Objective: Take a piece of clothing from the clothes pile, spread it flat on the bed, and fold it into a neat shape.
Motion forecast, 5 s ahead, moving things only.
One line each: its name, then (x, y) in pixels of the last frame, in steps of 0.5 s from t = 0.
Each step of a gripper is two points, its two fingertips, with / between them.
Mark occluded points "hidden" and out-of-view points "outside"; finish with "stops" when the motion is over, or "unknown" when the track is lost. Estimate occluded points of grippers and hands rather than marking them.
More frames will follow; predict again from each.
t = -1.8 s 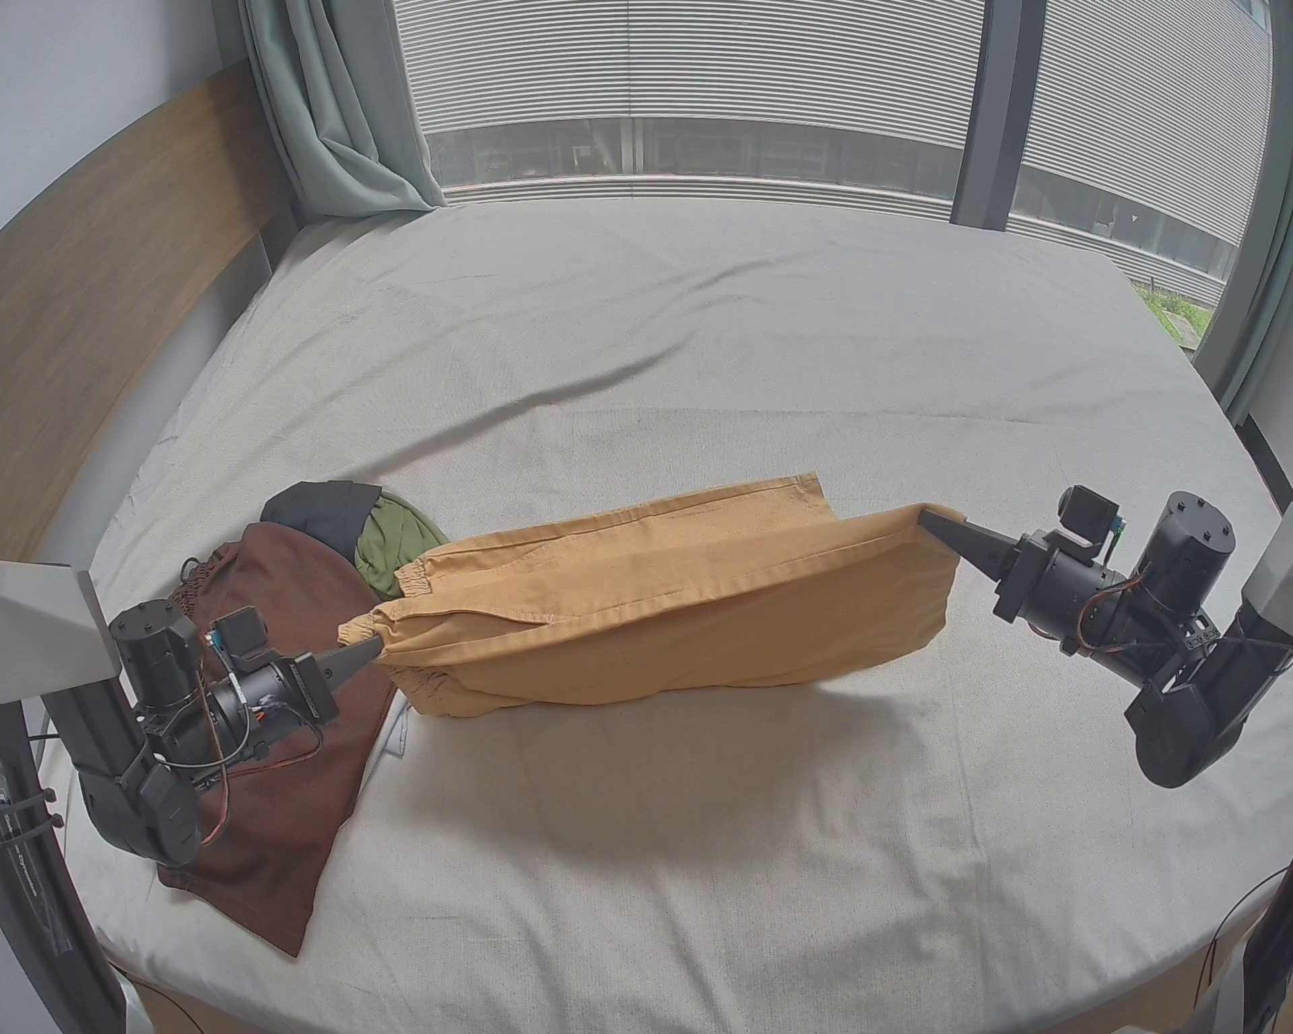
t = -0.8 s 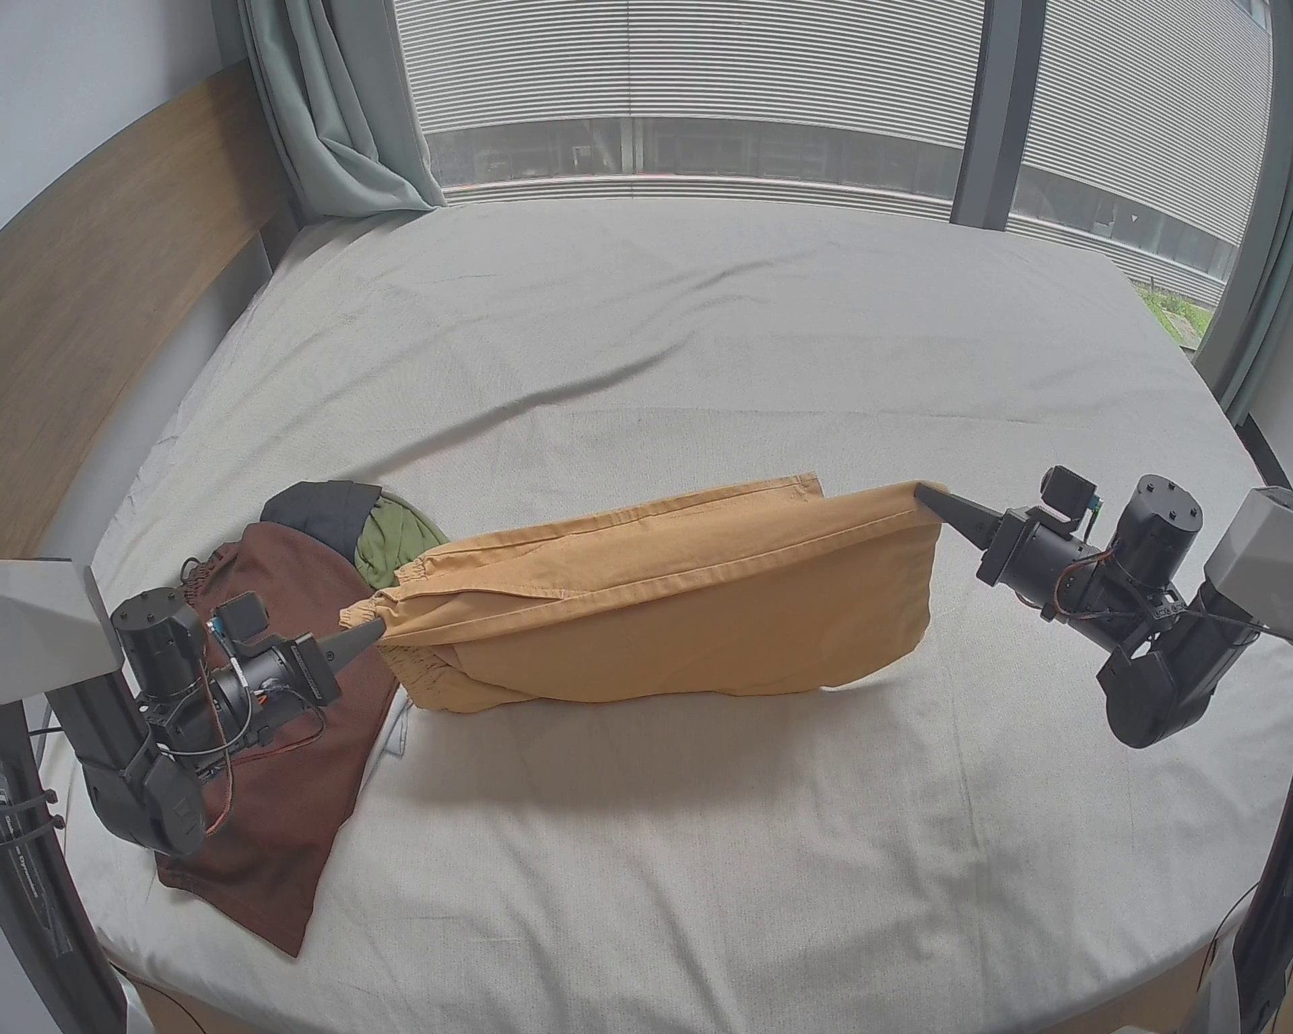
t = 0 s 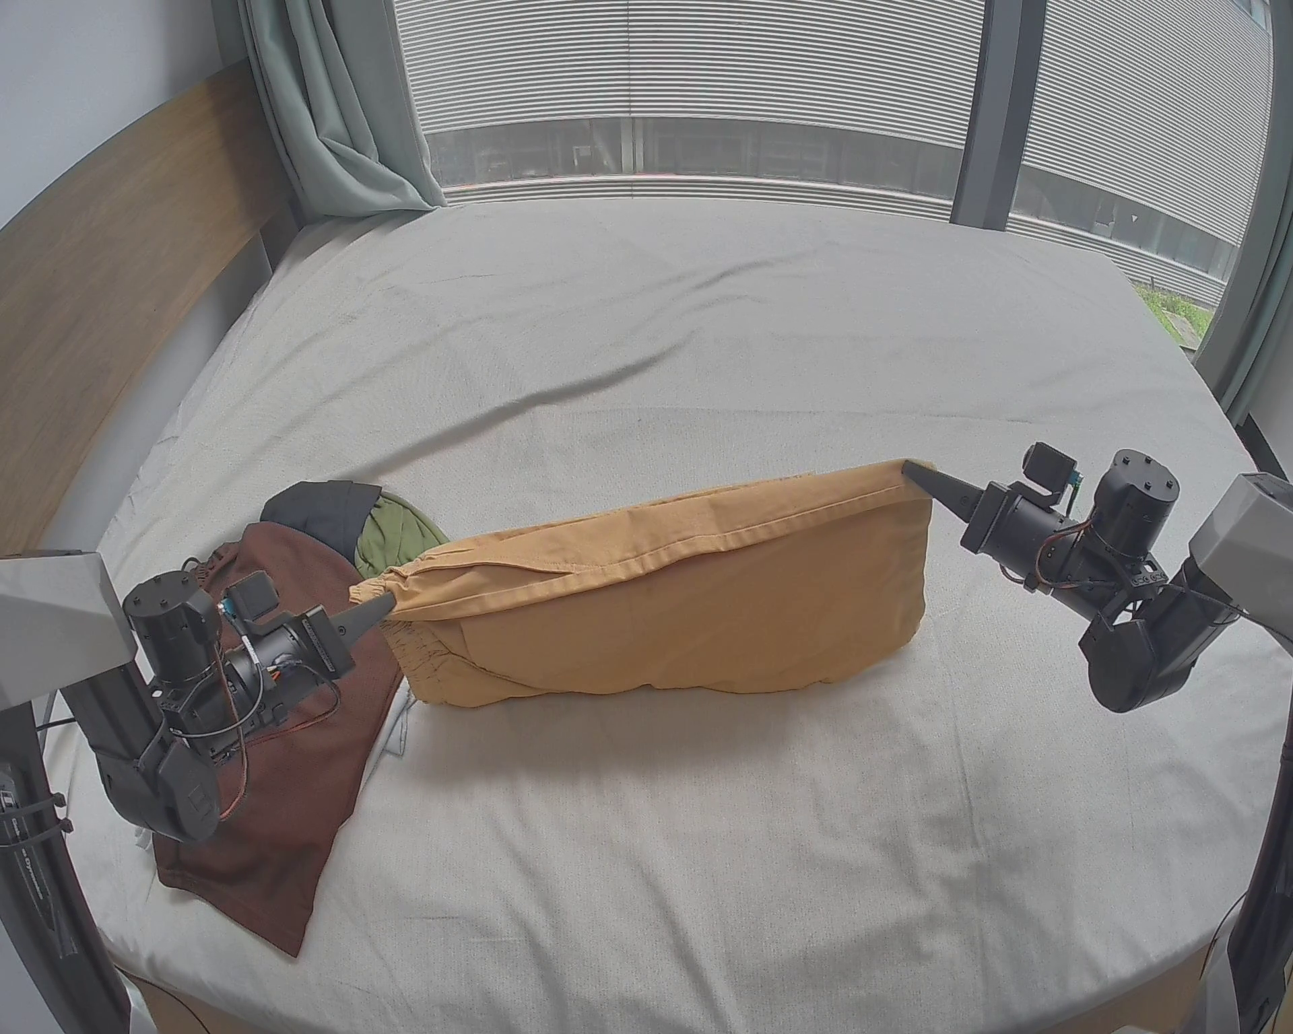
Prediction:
robot's left gripper: (388, 603)/(392, 602) (393, 579)/(396, 577) (404, 580)/(407, 578) (405, 563)/(408, 561) (380, 565)/(422, 533) (371, 552)/(414, 516) (372, 549)/(416, 514) (381, 560)/(436, 544) (376, 564)/(436, 559) (358, 565)/(427, 581) (357, 567)/(425, 582)
robot's right gripper: (908, 464)/(909, 465) (887, 450)/(888, 451) (868, 457)/(869, 457) (858, 456)/(860, 457) (841, 450)/(871, 459) (843, 462)/(878, 473) (846, 505)/(883, 513) (833, 569)/(876, 581) (811, 600)/(857, 610) (804, 621)/(853, 631) (794, 661)/(844, 670)

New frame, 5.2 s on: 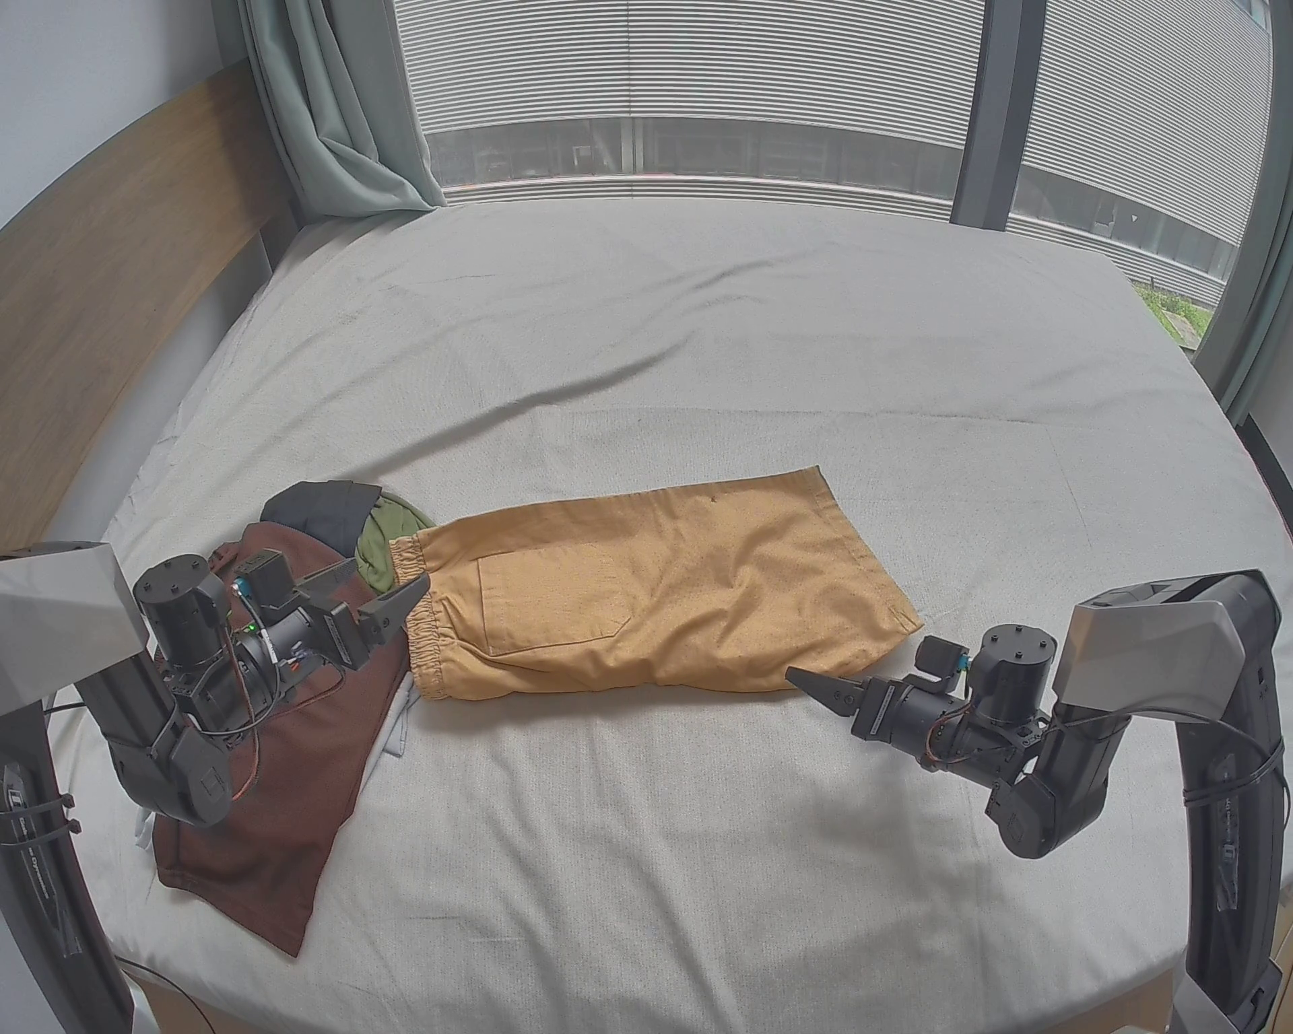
tan shorts: (657, 592) (657, 592) (657, 592) (657, 592) (657, 592) (657, 592) (663, 603) (681, 631) (695, 659) (705, 684) (713, 705)
robot's left gripper: (357, 567)/(425, 582) (356, 566)/(424, 581) (357, 566)/(425, 581) (357, 565)/(425, 580) (358, 567)/(426, 581) (359, 570)/(427, 584) (359, 571)/(427, 585) (360, 571)/(427, 584) (366, 574)/(432, 582) (390, 581)/(451, 594) (394, 584)/(452, 594)
robot's right gripper: (791, 669)/(841, 678) (773, 671)/(823, 686) (746, 656)/(795, 677) (743, 632)/(787, 663) (738, 619)/(778, 653) (757, 645)/(760, 647) (769, 663)/(771, 665) (789, 698)/(792, 700) (819, 750)/(822, 752) (830, 784)/(833, 786) (804, 789)/(857, 812)

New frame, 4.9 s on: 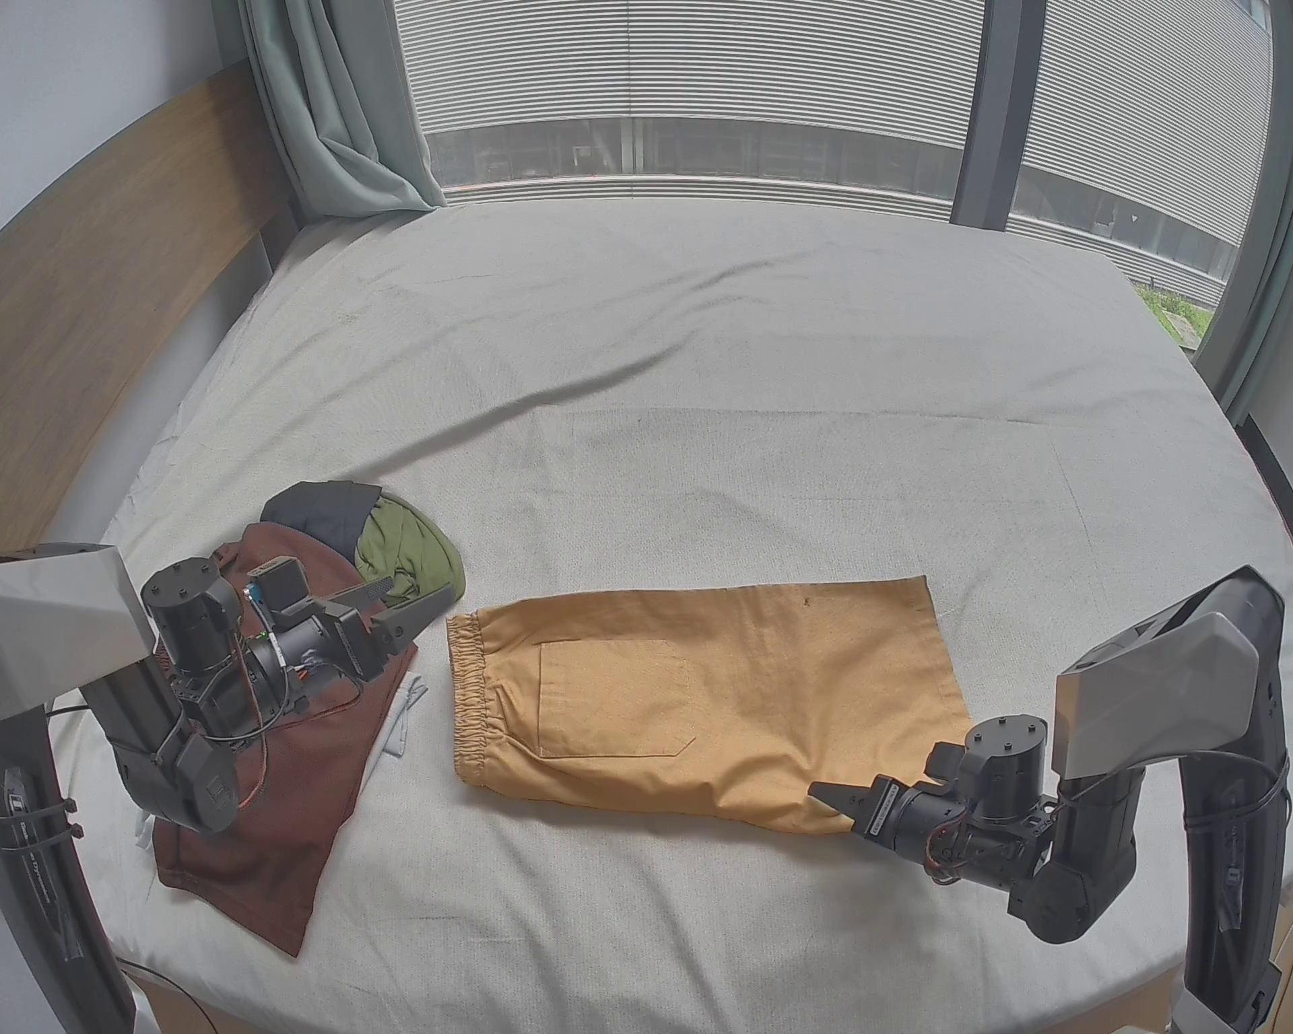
robot's left gripper: (393, 584)/(452, 594) (394, 588)/(452, 597) (404, 603)/(458, 617) (403, 608)/(456, 622) (405, 622)/(457, 634) (407, 628)/(455, 629) (417, 652)/(462, 649) (433, 701)/(479, 696) (460, 754)/(508, 749) (483, 778)/(533, 760) (491, 747)/(530, 707)
robot's right gripper: (815, 785)/(846, 800) (785, 837)/(850, 849) (786, 807)/(848, 813) (788, 799)/(846, 769) (806, 776)/(862, 749) (814, 766)/(869, 741) (816, 767)/(871, 744) (812, 777)/(867, 755) (807, 786)/(863, 764) (804, 794)/(860, 771) (802, 799)/(859, 776)

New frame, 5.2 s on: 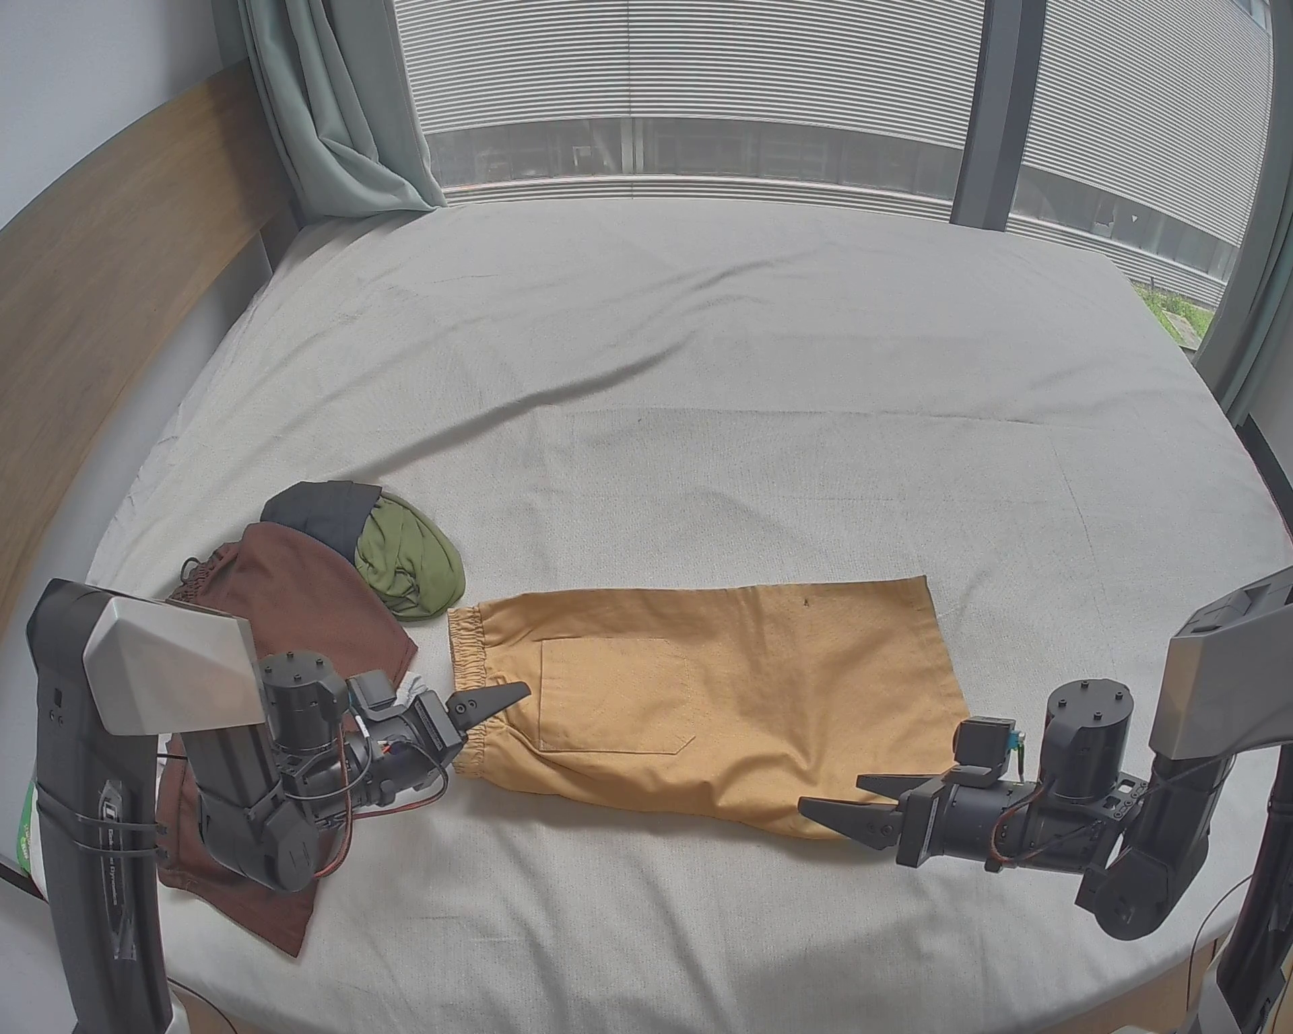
tan shorts: (717, 703) (717, 703) (715, 707) (711, 711) (697, 708) (673, 706) (651, 704) (634, 703) (638, 703) (665, 707) (681, 704)
robot's left gripper: (489, 733)/(528, 693) (499, 728)/(524, 704) (509, 737)/(517, 733) (499, 742)/(509, 741) (481, 722)/(491, 722) (446, 687)/(455, 686) (425, 676)/(433, 675) (404, 665)/(411, 664) (413, 663)/(421, 664) (467, 672)/(477, 673) (509, 655)/(519, 657)

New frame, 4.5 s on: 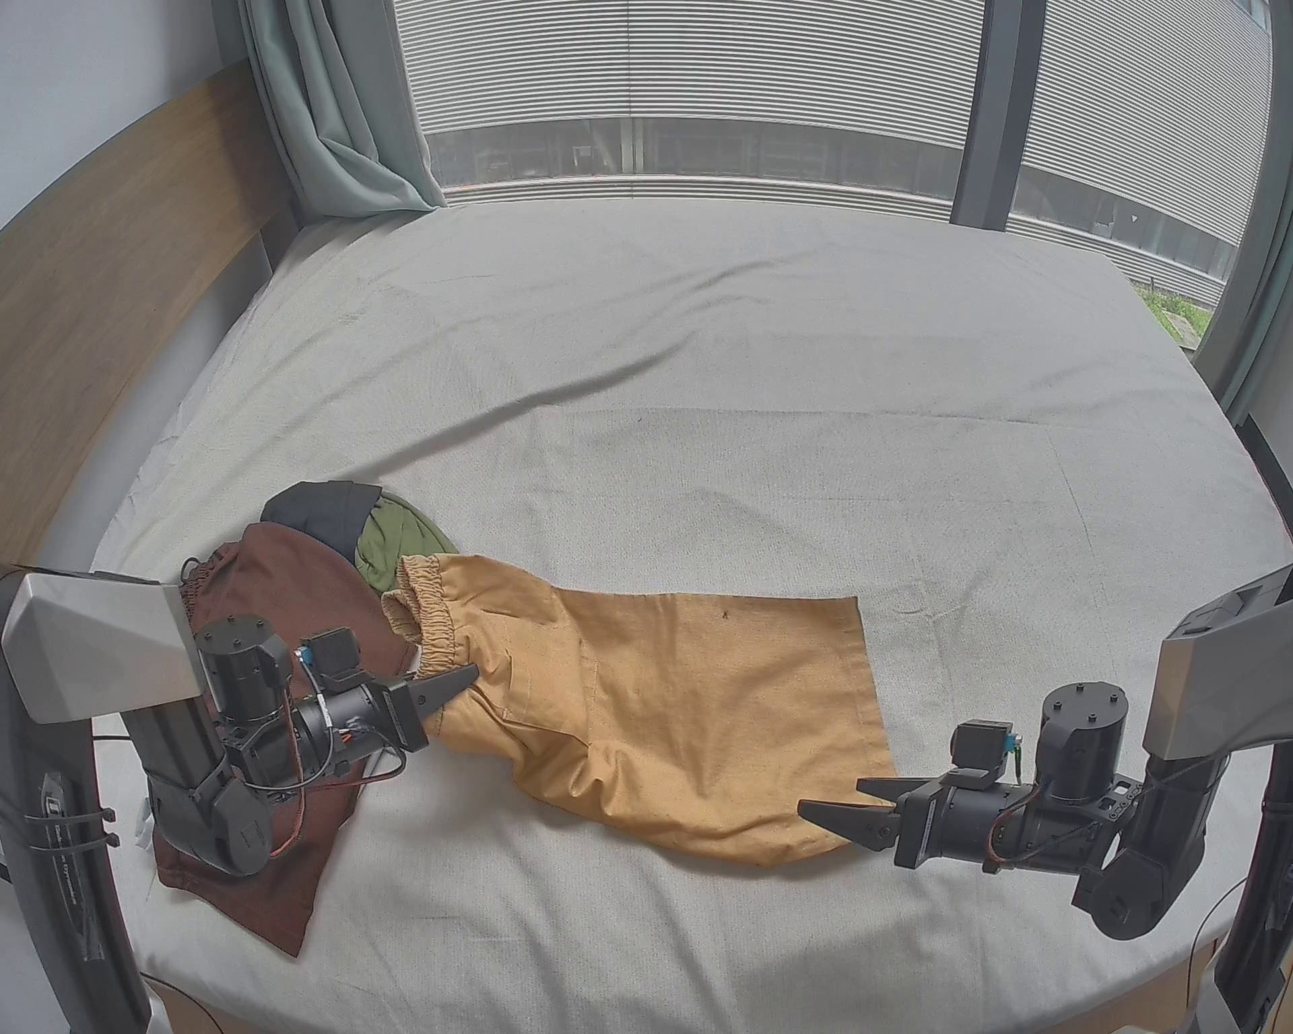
tan shorts: (665, 707) (681, 704) (695, 703) (706, 704) (717, 704) (727, 707) (752, 715) (758, 727) stops
robot's left gripper: (467, 672)/(477, 673) (509, 655)/(519, 657) (552, 641)/(562, 644) (594, 643)/(605, 646) (643, 656)/(653, 659) (678, 661)/(688, 664) (743, 683)/(753, 686) (770, 733)/(781, 737) (755, 719)/(806, 736) (726, 695)/(791, 719) (640, 658)/(707, 681)
robot's right gripper: (802, 802)/(859, 780) (803, 801)/(860, 779) (804, 795)/(861, 773) (806, 790)/(863, 769) (821, 765)/(877, 748) (832, 734)/(887, 720) (845, 699)/(899, 689) (850, 692)/(903, 683) (850, 690)/(903, 681) (848, 694)/(901, 684) (843, 702)/(897, 692)

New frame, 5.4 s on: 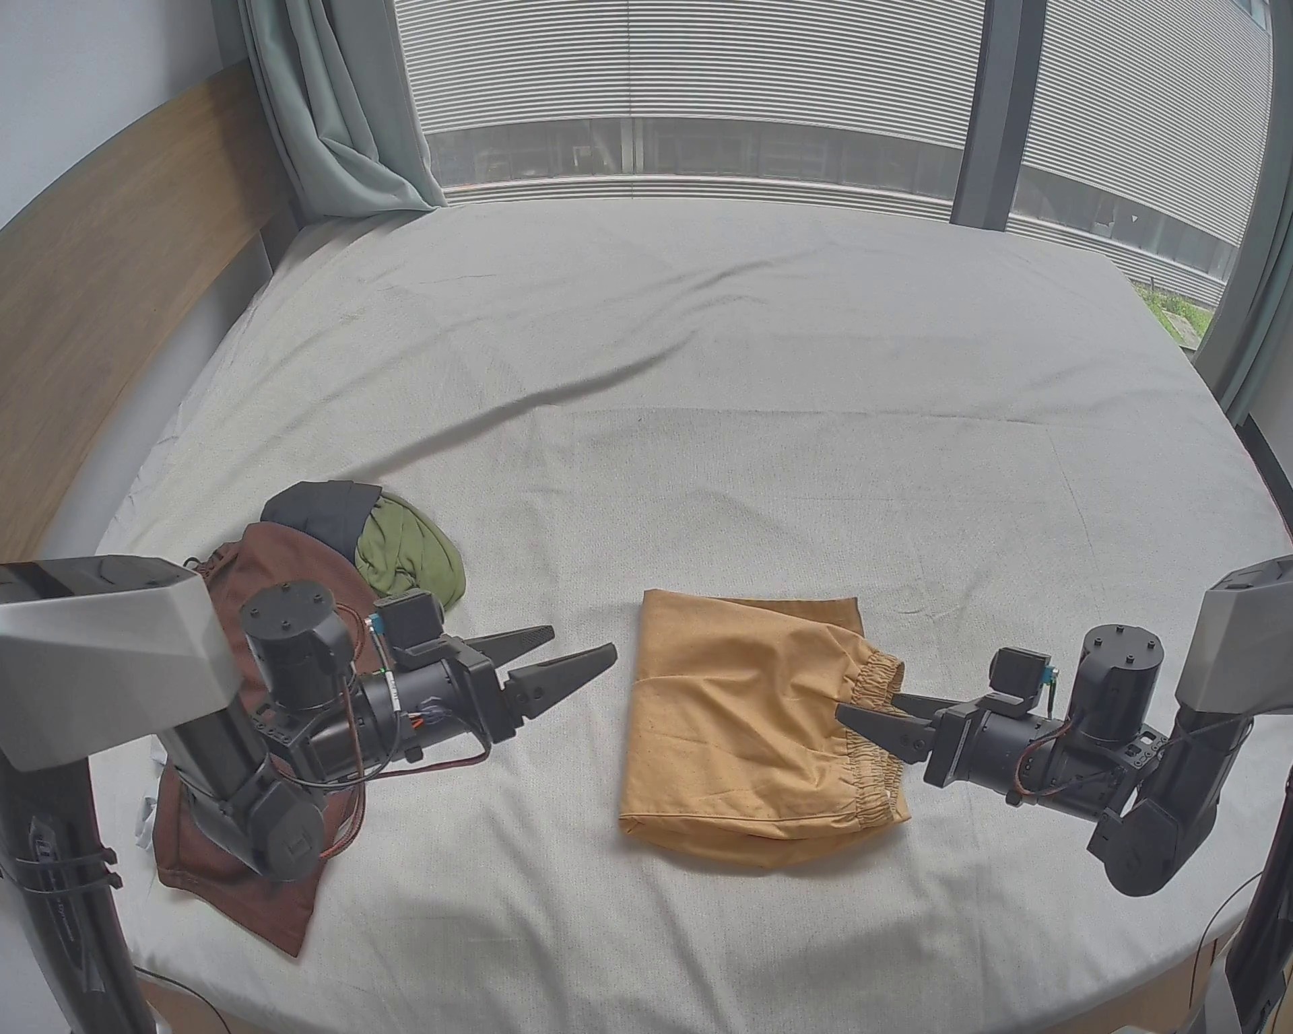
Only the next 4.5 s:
robot's left gripper: (553, 635)/(613, 657) (436, 639)/(488, 673) (370, 670)/(414, 725) (351, 679)/(394, 751) (356, 700)/(396, 787) (359, 708)/(398, 793) (361, 714)/(401, 802) stops
robot's right gripper: (841, 706)/(895, 695) (830, 719)/(885, 704) (825, 730)/(880, 715) (828, 732)/(883, 716) (847, 767)/(906, 745) (852, 792)/(910, 775) (841, 802)/(897, 796) (802, 779)/(856, 784) (824, 780)/(835, 781) (822, 781)/(834, 782)

